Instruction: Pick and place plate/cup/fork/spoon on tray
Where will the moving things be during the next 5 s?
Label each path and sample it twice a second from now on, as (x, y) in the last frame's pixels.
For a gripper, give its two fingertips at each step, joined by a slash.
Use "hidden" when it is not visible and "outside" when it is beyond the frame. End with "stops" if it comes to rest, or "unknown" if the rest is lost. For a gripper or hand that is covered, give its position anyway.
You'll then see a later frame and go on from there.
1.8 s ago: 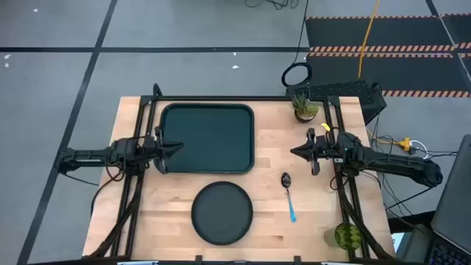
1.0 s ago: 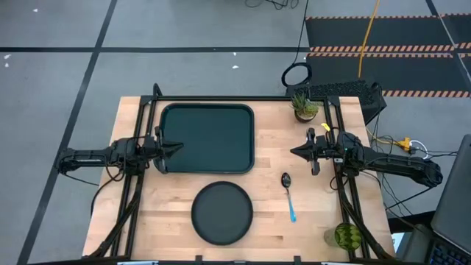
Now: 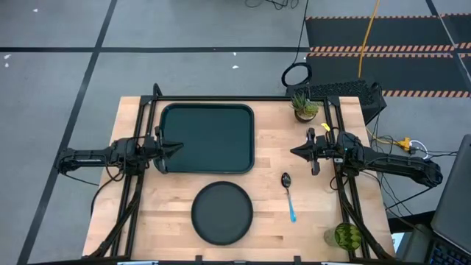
robot's left gripper: (183, 145)/(184, 146) (180, 141)/(180, 142) (180, 144)/(179, 145) (184, 145)/(184, 146) (191, 166)/(191, 167) (193, 181)/(197, 188) (196, 180)/(205, 188) (197, 186)/(204, 193) stops

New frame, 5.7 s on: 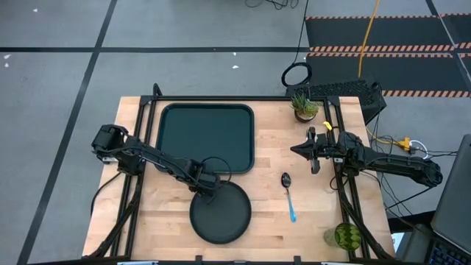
round black plate: (220, 212) (223, 216) (221, 222) (222, 209) (217, 187) (211, 174) (208, 162) (206, 150) (204, 144) (200, 140) (198, 137)
robot's left gripper: (199, 188)/(203, 192) (204, 193)/(205, 193) (205, 195)/(205, 195) (205, 185)/(206, 185) (200, 163)/(200, 163) (194, 153)/(194, 153) (190, 143)/(190, 143) (185, 132)/(185, 133) (182, 129)/(182, 129) (177, 124)/(177, 124) (175, 122)/(175, 122)

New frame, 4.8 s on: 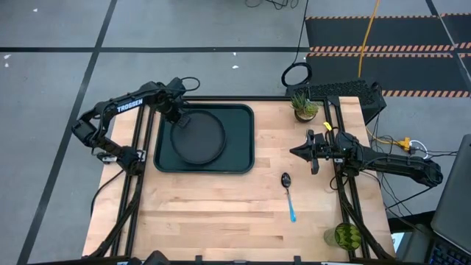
robot's left gripper: (175, 123)/(176, 123) (176, 126)/(176, 126) (177, 123)/(179, 124) (174, 122)/(181, 126) (178, 113)/(184, 118) (217, 88)/(222, 96) (221, 112)/(222, 122) (210, 122)/(210, 132) (211, 127)/(211, 138) (200, 120)/(202, 133) (204, 137)/(204, 150)
robot's right gripper: (289, 151)/(289, 151) (289, 151)/(289, 151) (289, 151)/(289, 151) (289, 151)/(289, 151) (290, 148)/(290, 148) (293, 144)/(293, 144) (291, 139)/(291, 139) (274, 136)/(275, 131) (251, 137)/(255, 135) (247, 143)/(252, 142) (250, 147)/(255, 146)

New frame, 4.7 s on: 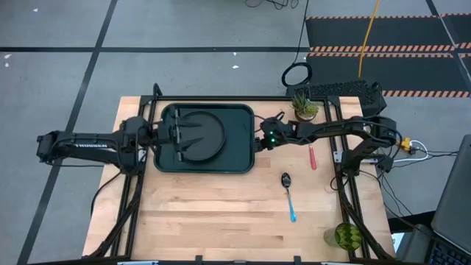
round black plate: (199, 136) (199, 136) (197, 136) (197, 136) (198, 136) (196, 153) (197, 181) (205, 186) (209, 181) (213, 177) (216, 183)
dark green tray: (205, 138) (205, 138) (204, 138) (204, 138) (204, 139) (203, 150) (207, 170) (217, 177) (222, 173) (227, 170) (229, 175)
robot's left gripper: (202, 127)/(203, 139) (202, 134)/(202, 147) (190, 121)/(193, 133) stops
robot's right gripper: (248, 145)/(254, 144) (246, 146)/(251, 145) (244, 147)/(249, 146) (246, 145)/(252, 144) (243, 147)/(249, 146) (247, 157)/(248, 157) (252, 163)/(252, 163) (266, 169)/(267, 169) (271, 171)/(272, 171) (275, 177)/(276, 177) (278, 185)/(278, 185)

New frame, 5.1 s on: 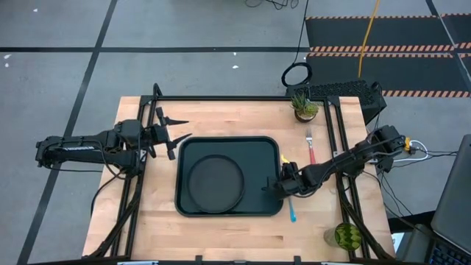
robot's right gripper: (278, 186)/(279, 186) (279, 189)/(280, 189) (275, 189)/(283, 189) (275, 185)/(282, 185) (279, 173)/(286, 173) (272, 131)/(280, 125) (291, 105)/(302, 97) (265, 95)/(275, 86) (235, 133)/(238, 121) (283, 177)/(288, 169) (322, 222)/(330, 214)

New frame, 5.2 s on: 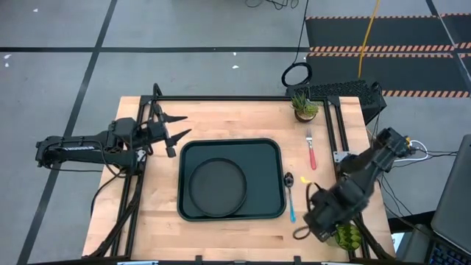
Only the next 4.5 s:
translucent green cup: (343, 236) hidden hidden hidden hidden hidden hidden hidden (299, 152) (281, 145)
robot's right gripper: (335, 232)/(344, 224) (325, 236)/(337, 233) (335, 235)/(347, 232) (331, 237)/(343, 234) (336, 239)/(338, 239) (336, 237)/(336, 237) (326, 203)/(326, 203) (307, 175)/(307, 175) (297, 156)/(297, 156) (280, 149)/(280, 149)

